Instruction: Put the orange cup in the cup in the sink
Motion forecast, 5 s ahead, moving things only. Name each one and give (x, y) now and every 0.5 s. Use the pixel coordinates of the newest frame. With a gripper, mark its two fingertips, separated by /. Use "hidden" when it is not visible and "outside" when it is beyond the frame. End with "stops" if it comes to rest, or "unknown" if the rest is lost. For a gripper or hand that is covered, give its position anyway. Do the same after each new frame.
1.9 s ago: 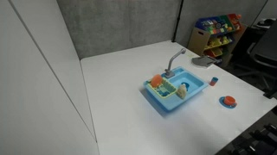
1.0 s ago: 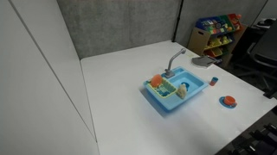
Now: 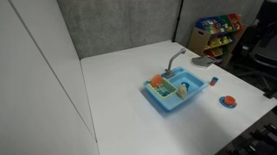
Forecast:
gripper: (262, 48)/(245, 55) (262, 50)/(243, 53) (267, 56)/(247, 58) (268, 64)/(248, 65) (266, 76)/(246, 77) (265, 87)/(245, 87) (264, 88)/(244, 89) (257, 88)/(239, 88) (250, 93)/(234, 92) (246, 96)/(230, 95) (243, 100)/(228, 99)

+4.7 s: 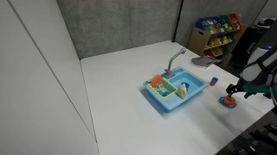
orange cup: (230, 101) (230, 101) (230, 101) (229, 100) (228, 95) (226, 89) (222, 85) (220, 84) (214, 80) (203, 77) (193, 78)
gripper: (245, 98)/(229, 97) (242, 101)/(227, 100) (239, 100)/(224, 100) (234, 101)/(223, 100) (232, 96)/(223, 96) (230, 89)/(221, 89) (227, 85)/(218, 85) (227, 85)/(217, 85) (218, 80)/(209, 80) (207, 77)/(198, 77) (196, 77)/(188, 77)

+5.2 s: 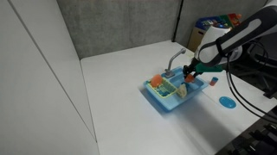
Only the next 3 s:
orange cup: (189, 78) (188, 80) (187, 82) stops
gripper: (193, 78)/(185, 78) (190, 80)/(183, 80) (192, 80)/(182, 80) (195, 73)/(183, 72) (206, 65)/(193, 65) (222, 56)/(208, 57) (241, 47)/(225, 52)

